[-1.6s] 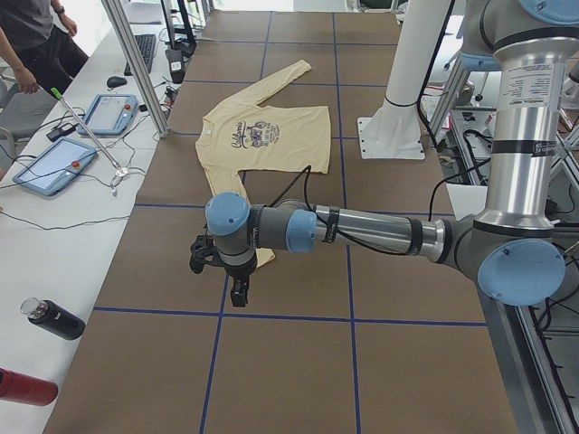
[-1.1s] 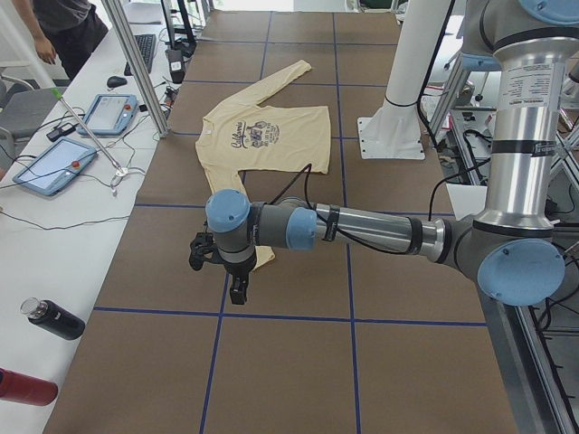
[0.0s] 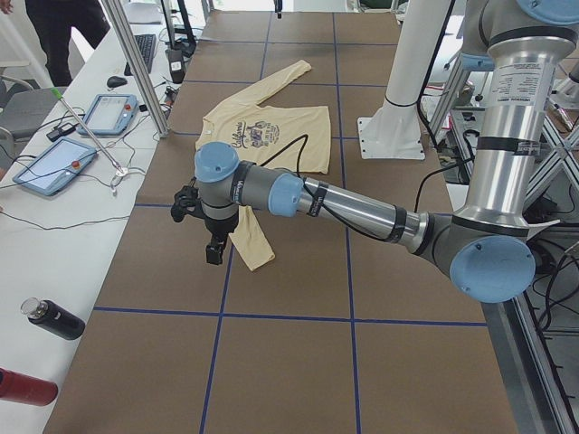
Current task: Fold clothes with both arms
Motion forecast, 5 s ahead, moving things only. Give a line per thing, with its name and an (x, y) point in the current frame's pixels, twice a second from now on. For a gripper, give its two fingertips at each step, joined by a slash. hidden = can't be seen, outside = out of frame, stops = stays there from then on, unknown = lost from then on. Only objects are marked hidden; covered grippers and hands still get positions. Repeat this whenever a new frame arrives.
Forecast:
robot's right gripper: (281, 18)/(278, 12) (280, 36)/(277, 30) (291, 51)/(290, 45) (300, 63)/(298, 57) (304, 67)/(301, 59) (305, 66)/(303, 61) (305, 66)/(304, 63) (304, 63)/(304, 63) (302, 62)/(302, 62) (285, 63)/(285, 63) (256, 66)/(256, 66)

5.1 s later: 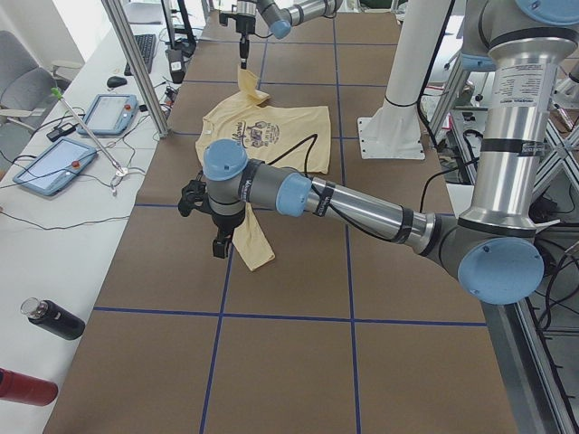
robot's left gripper: (224, 254)/(236, 225) (224, 257)/(235, 228) (224, 258)/(234, 229) (219, 259)/(229, 230) (215, 259)/(225, 230) (211, 256)/(220, 228) (219, 247)/(225, 220) (240, 247)/(240, 223) (248, 262)/(246, 238) (256, 266)/(255, 243) (262, 267)/(261, 246)
robot's right gripper: (246, 68)/(246, 68) (227, 89)/(227, 89) (234, 117)/(234, 117) (234, 130)/(234, 130) (227, 134)/(229, 131) (225, 130)/(231, 123) (239, 112)/(243, 102) (259, 84)/(260, 73) (271, 70)/(270, 59) stops

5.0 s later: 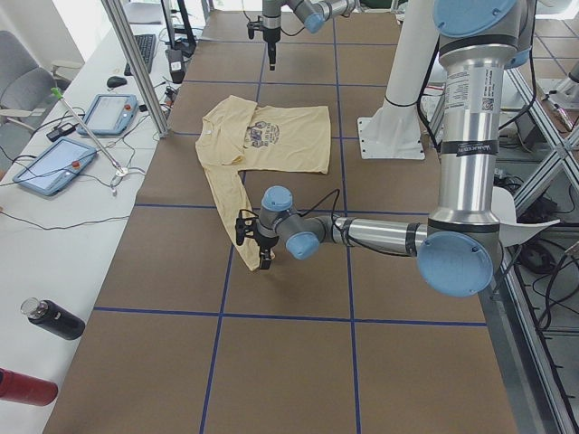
yellow long-sleeve shirt: (256, 153) (256, 153) (256, 152) (256, 152) (256, 150) (256, 148) (258, 142) (259, 138) stops
robot's left gripper: (262, 268)/(261, 246) (263, 267)/(262, 250) (263, 262)/(262, 254) (263, 248)/(263, 247) (262, 215)/(262, 215) (240, 159)/(240, 159) (237, 113)/(237, 112) (246, 84)/(246, 83) (252, 89)/(252, 89) (260, 100)/(260, 99) (271, 104)/(271, 103)
robot's right gripper: (273, 70)/(272, 59) (274, 70)/(273, 60) (274, 70)/(273, 59) (273, 68)/(273, 58) (282, 61)/(280, 50) (293, 53)/(289, 42) stops

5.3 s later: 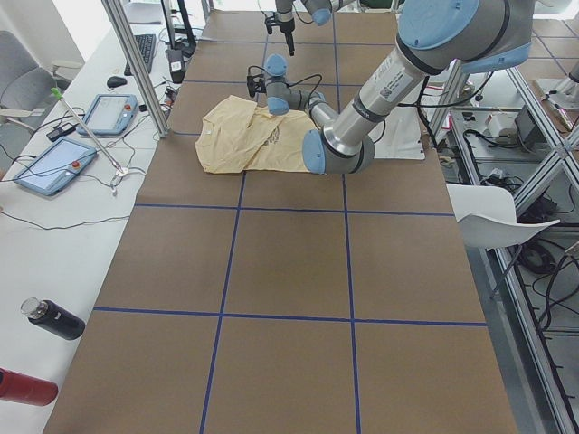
robot's left gripper: (270, 104)/(269, 99) (269, 108)/(268, 89) (271, 119)/(269, 100) (282, 132)/(279, 114) (287, 141)/(285, 123) stops
robot's right gripper: (293, 55)/(290, 44) (292, 58)/(289, 48) (290, 68)/(288, 59) (301, 86)/(298, 77) (316, 102)/(315, 93) (323, 109)/(322, 100) (323, 111)/(322, 102) (323, 112)/(322, 103) (323, 112)/(323, 105) stops

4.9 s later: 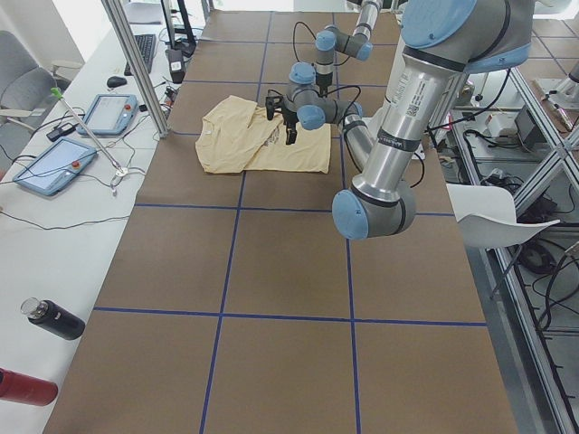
yellow long-sleeve shirt: (261, 137) (261, 137) (261, 137) (261, 137) (262, 136) (262, 135) (263, 134) (270, 132) (283, 130) (282, 129) (274, 130)
robot's left gripper: (288, 144)/(286, 126) (291, 150)/(289, 133) (309, 165)/(306, 149) (323, 173)/(321, 160) (325, 172)/(324, 165) (325, 167)/(325, 166) (326, 164)/(326, 164) (333, 157)/(333, 157) (350, 149)/(350, 148) (355, 144)/(355, 143) (313, 135)/(313, 135)
robot's right gripper: (323, 109)/(323, 108) (322, 107)/(322, 107) (322, 105)/(322, 105) (322, 105)/(322, 105) (321, 104)/(321, 104) (320, 104)/(320, 104) (319, 100)/(319, 100) (325, 93)/(325, 93) (338, 83)/(338, 82) (333, 78)/(333, 78) (301, 76)/(301, 76)

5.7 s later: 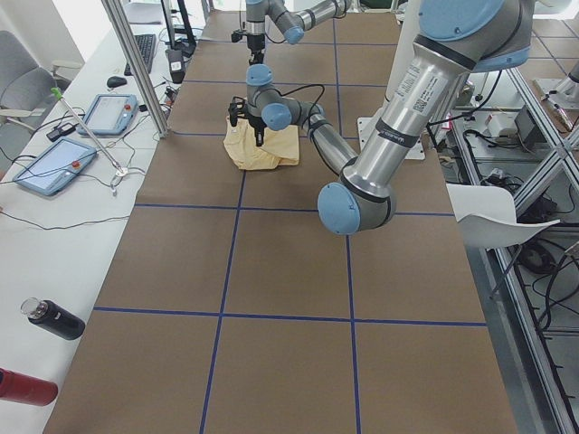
robot's left gripper: (261, 145)/(261, 145) (240, 147)/(240, 147) (241, 154)/(241, 153) (248, 153)/(248, 153) (249, 155)/(249, 155) (246, 156)/(246, 156) (242, 157)/(242, 156) (241, 153)/(241, 152) (239, 152)/(239, 148) (232, 155)/(230, 137) (232, 147)/(231, 126)
robot's right gripper: (258, 78)/(258, 78) (249, 82)/(249, 82) (243, 87)/(243, 87) (244, 94)/(244, 94) (245, 96)/(245, 96) (243, 94)/(243, 94) (243, 94)/(243, 94) (242, 94)/(243, 94) (241, 95)/(242, 93) (242, 91)/(248, 85) (262, 87)/(267, 81)

